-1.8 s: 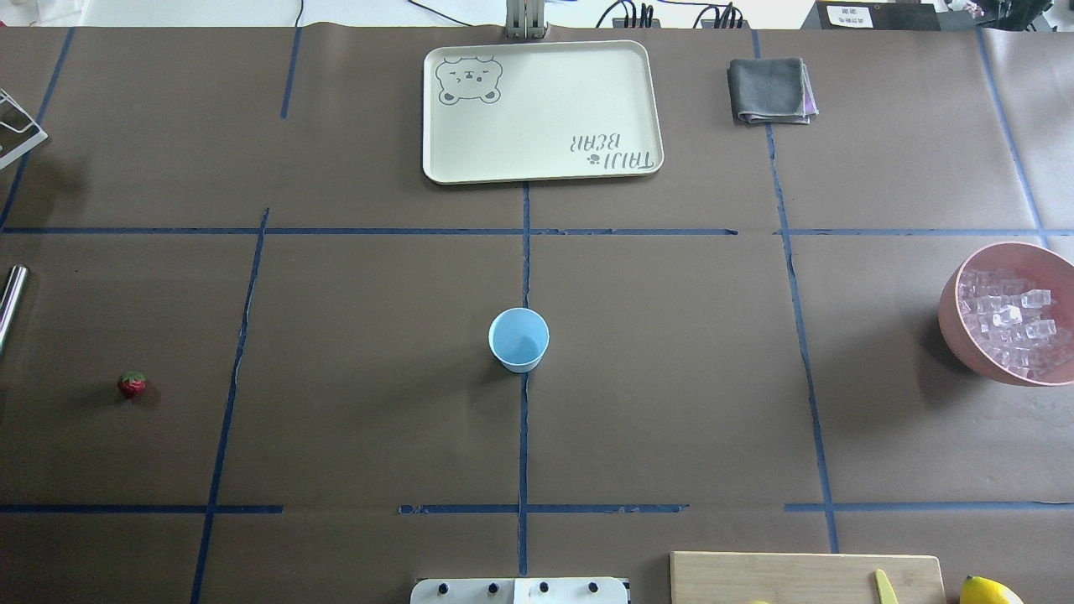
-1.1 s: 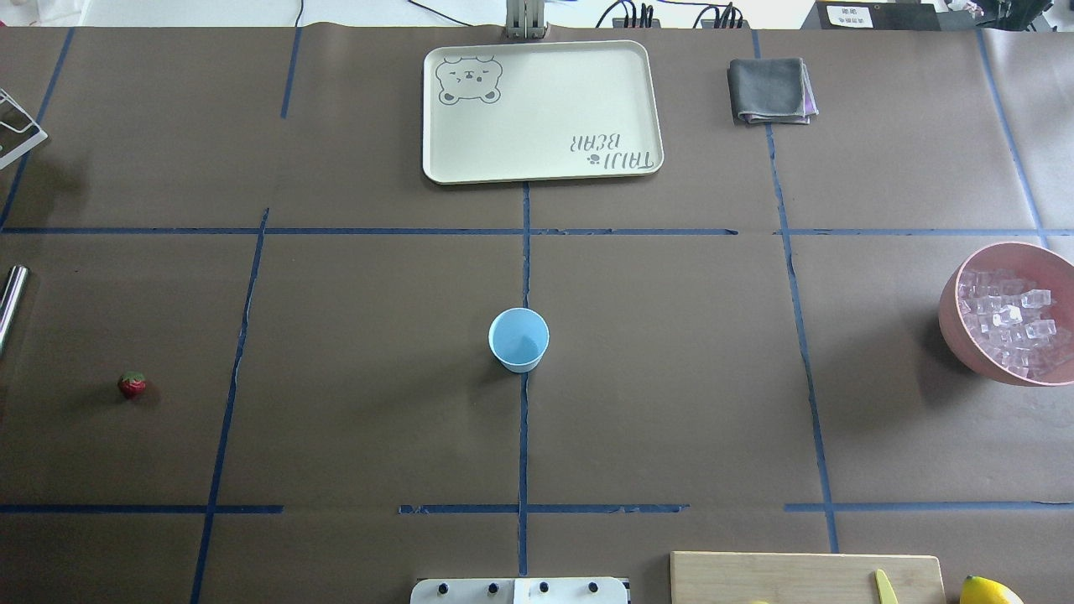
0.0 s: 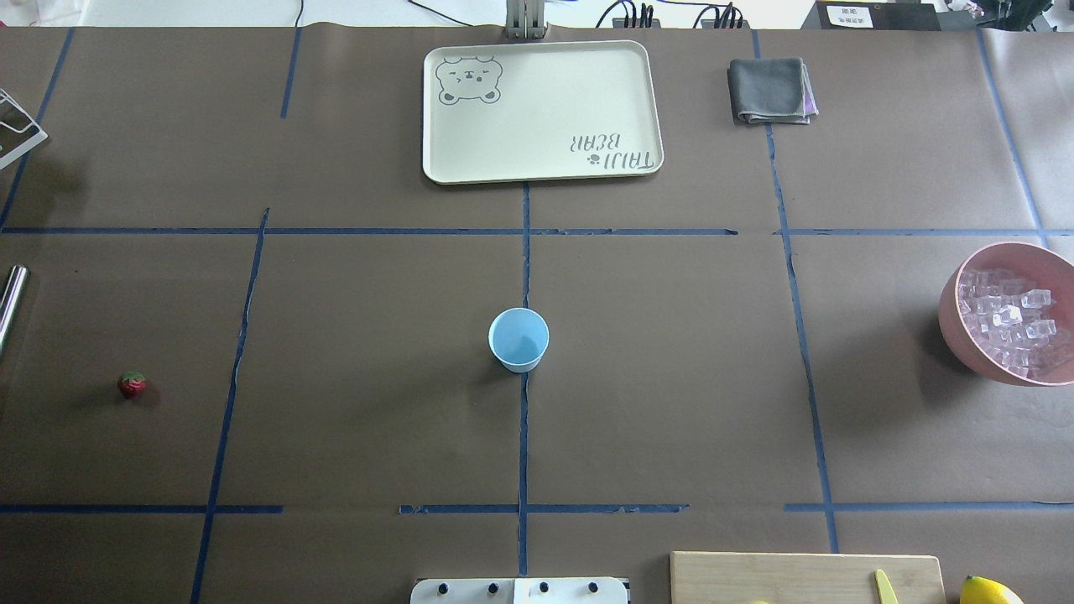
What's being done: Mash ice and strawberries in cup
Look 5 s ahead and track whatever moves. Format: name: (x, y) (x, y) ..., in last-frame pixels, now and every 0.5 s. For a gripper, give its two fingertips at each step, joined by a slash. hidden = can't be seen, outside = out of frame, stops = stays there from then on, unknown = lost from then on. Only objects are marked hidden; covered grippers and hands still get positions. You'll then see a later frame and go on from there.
clear ice cube 1: (1035, 299) (1035, 299) (1035, 299) (1035, 299) (1035, 299) (1035, 299) (1035, 299) (1035, 299) (1030, 273) (1019, 220) (951, 181)
robot's right gripper: outside outside (1041, 268)/outside (1031, 276)/(1065, 274) (1023, 284)/(1058, 281) (1018, 288)/(1054, 285) (1017, 294)/(1053, 291) (1015, 298)/(1049, 295) (1022, 293)/(1039, 292) (1057, 237)/outside (940, 170)/(958, 169)

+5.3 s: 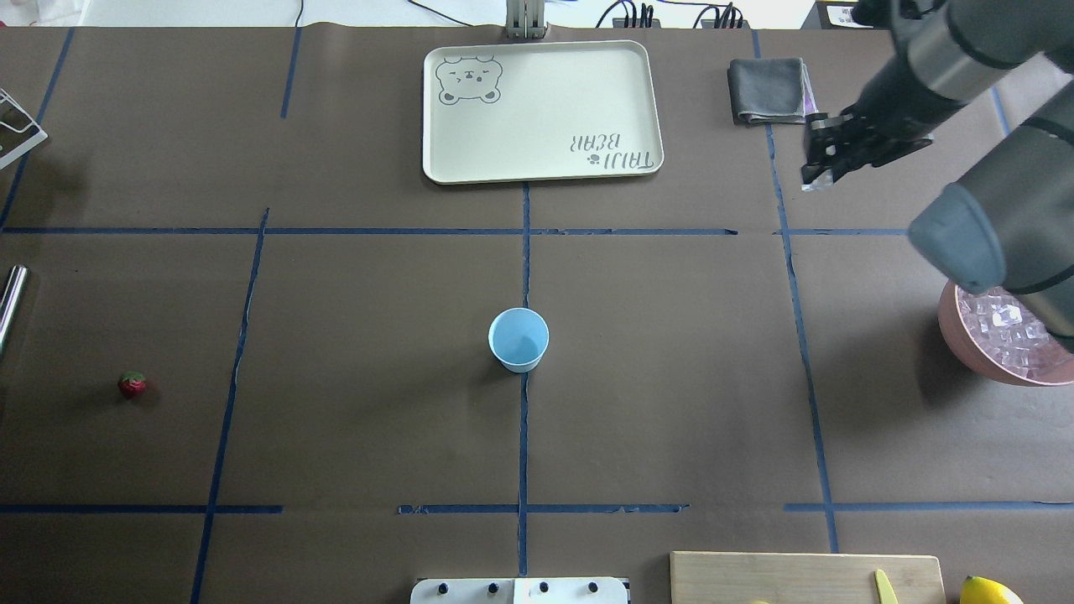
clear ice cube 1: (819, 181) (635, 255) (560, 291) (527, 317) (523, 323) (522, 334) (520, 350) stops
robot's right gripper: (800, 181)/(818, 181) (621, 251)/(640, 253) (530, 293)/(549, 296) (519, 315)/(537, 318) (516, 319)/(535, 321) (505, 317)/(540, 321) (487, 313)/(557, 320) (485, 302)/(557, 310) (550, 261)/(622, 271) (738, 227)/(813, 231) (946, 239)/(1025, 229)

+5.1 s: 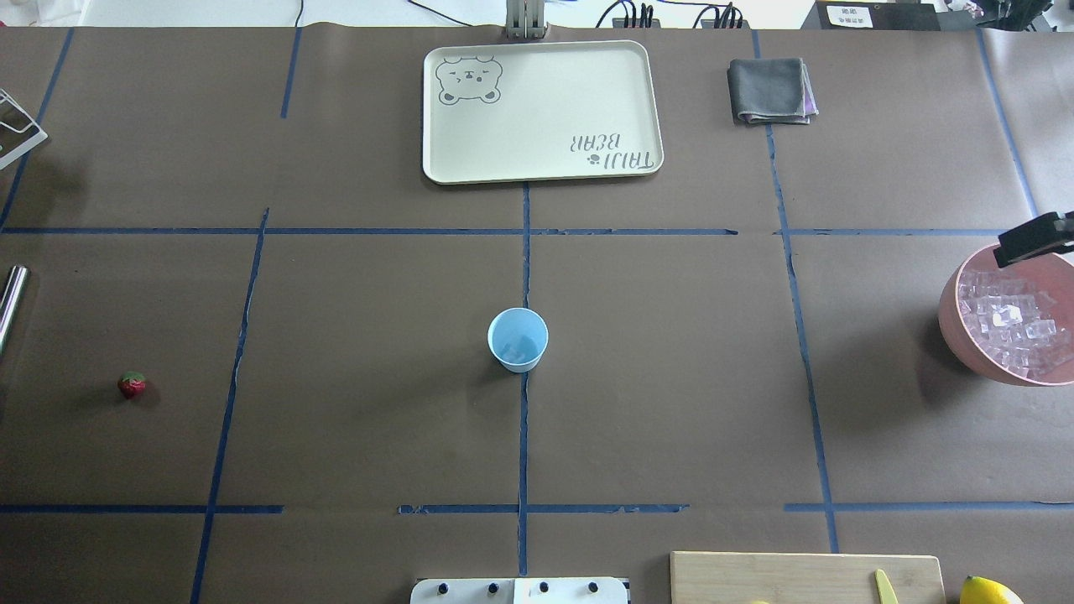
clear ice cube 2: (1040, 331) (1040, 331) (1040, 331) (1040, 331) (1040, 331) (1040, 331) (1040, 331) (1042, 331) (1054, 323) (1039, 274) (898, 247)
robot's right gripper: (990, 257)/(1070, 244) (1052, 302)/outside (1055, 325)/outside (1045, 319)/outside (1029, 329)/outside (1026, 337)/(1067, 328) (1025, 336)/(1061, 328) (1029, 335)/(1056, 329) (1038, 327)/(1054, 323) (1059, 289)/outside (893, 219)/(912, 217)

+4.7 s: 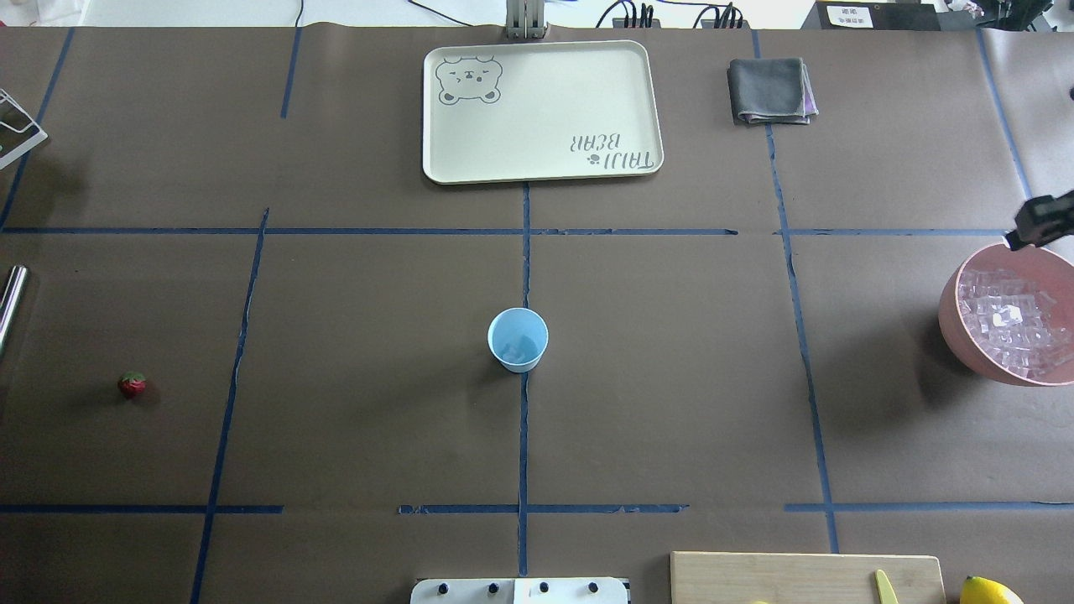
clear ice cube 2: (1024, 243) (790, 249) (620, 277) (544, 309) (519, 329) (515, 337) (517, 345) stops
robot's right gripper: (1012, 248)/(1031, 245) (771, 231)/(790, 231) (592, 280)/(612, 282) (522, 305)/(540, 307) (507, 327)/(525, 329) (505, 330)/(526, 332) (483, 325)/(546, 331) (515, 293)/(588, 302) (672, 254)/(749, 262) (868, 241)/(946, 246) (978, 253)/(1045, 260)

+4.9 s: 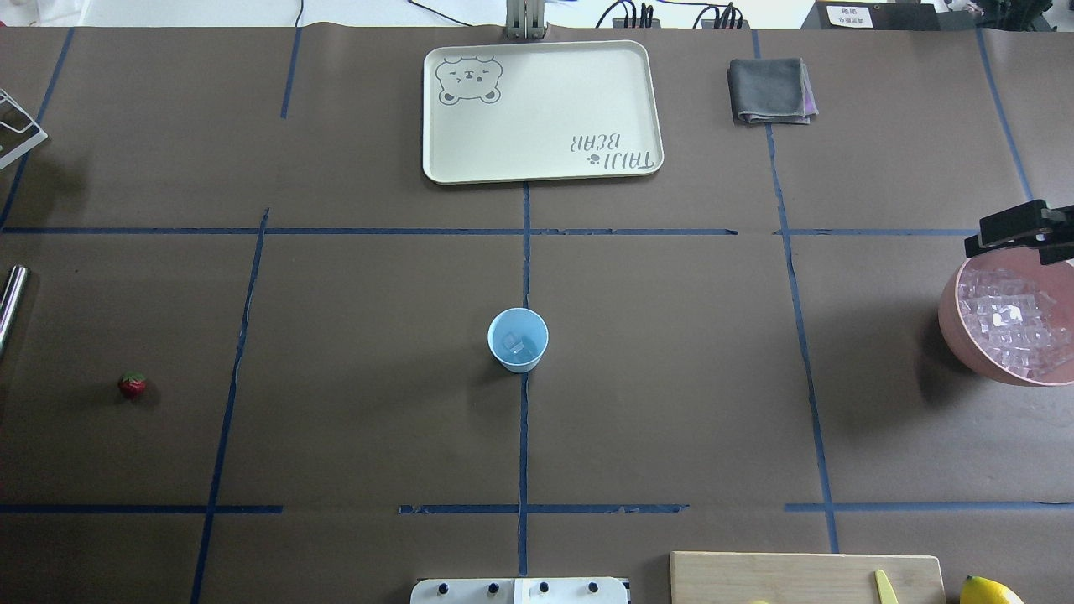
clear ice cube 3: (1007, 315) (1007, 315) (1007, 315) (1007, 315) (1007, 315) (1007, 315) (1007, 315) (1011, 311) (1015, 306) (962, 259) (808, 234)
robot's right gripper: (960, 250)/(1030, 256) (997, 266)/(1063, 274) (983, 294)/(1049, 300) (977, 310)/(1043, 315) (983, 312)/(1041, 316) (990, 313)/(1030, 316) (986, 316)/(1025, 318) (989, 318)/(1018, 319) (999, 307)/(1015, 308) (982, 251)/(999, 251) (802, 232)/(818, 231)

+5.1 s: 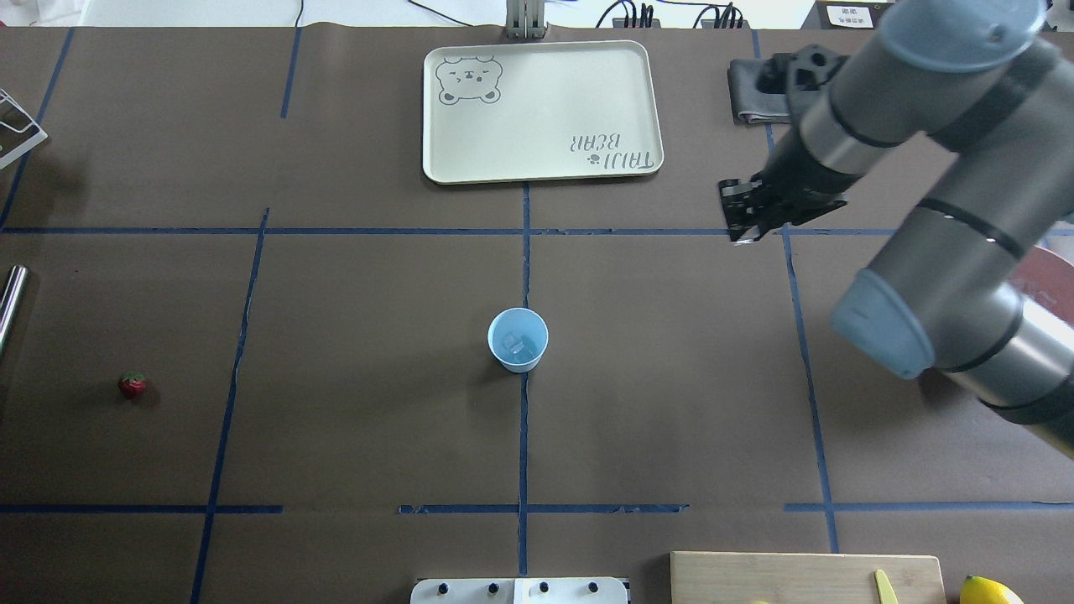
clear ice cube 3: (747, 235) (564, 270) (512, 307) (511, 328) (517, 335) (519, 346) stops
robot's left gripper: outside outside outside outside outside outside outside outside outside (49, 322)/(113, 321) (102, 356)/(164, 355)
robot's right gripper: (741, 235)/(757, 234) (553, 268)/(570, 268) (496, 307)/(512, 307) (502, 325)/(518, 325) (508, 330)/(525, 330) (489, 329)/(542, 329) (485, 300)/(556, 303) (574, 225)/(649, 226) (768, 138)/(843, 128) (972, 109)/(1040, 90) (1060, 142)/outside

